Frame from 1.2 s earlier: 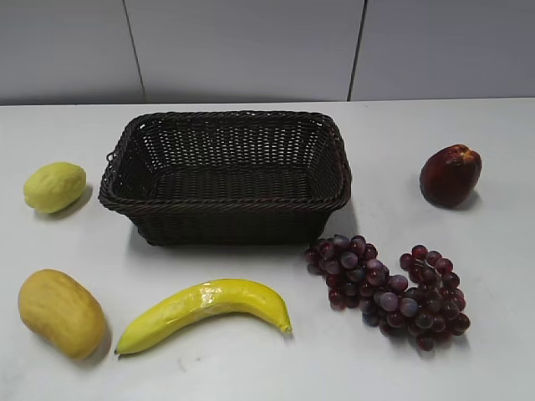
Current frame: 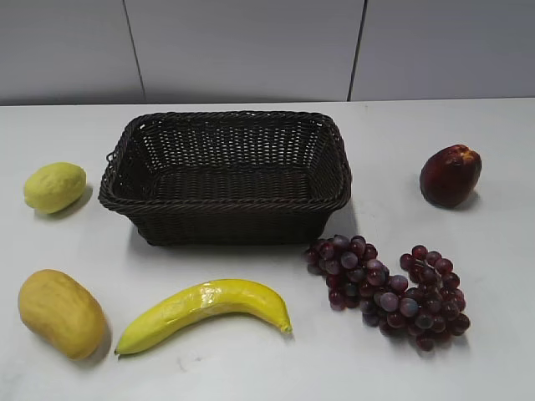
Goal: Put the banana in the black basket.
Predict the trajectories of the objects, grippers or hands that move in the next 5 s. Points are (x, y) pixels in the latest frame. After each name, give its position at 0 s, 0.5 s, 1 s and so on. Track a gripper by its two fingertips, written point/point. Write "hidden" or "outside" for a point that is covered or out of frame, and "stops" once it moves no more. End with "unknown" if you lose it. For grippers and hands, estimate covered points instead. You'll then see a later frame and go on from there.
yellow banana: (205, 309) (205, 309) (205, 309) (205, 309) (205, 309) (205, 309) (205, 309) (204, 311) (206, 317) (214, 317) (222, 243)
robot's right gripper: outside outside outside (423, 193)/(468, 184) (265, 247)/(304, 219) (204, 305)/(233, 254) (207, 318)/(221, 258) (206, 334)/(217, 278) (207, 328)/(214, 296) (227, 338)/(232, 306) (229, 260)/(235, 227)

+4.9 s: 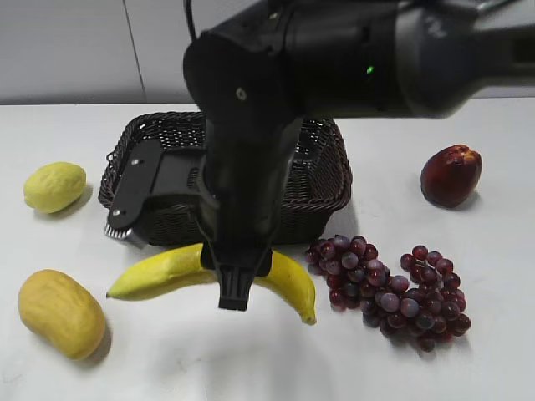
yellow banana: (216, 273) (241, 149) (234, 130) (236, 168) (238, 177) stops
robot's right gripper: (228, 290)/(233, 257) (249, 156)/(260, 130) (241, 142)/(252, 121) (238, 143)/(260, 109) (282, 115)/(318, 84) (322, 111)/(372, 86) (470, 297)/(521, 260) outside outside stops

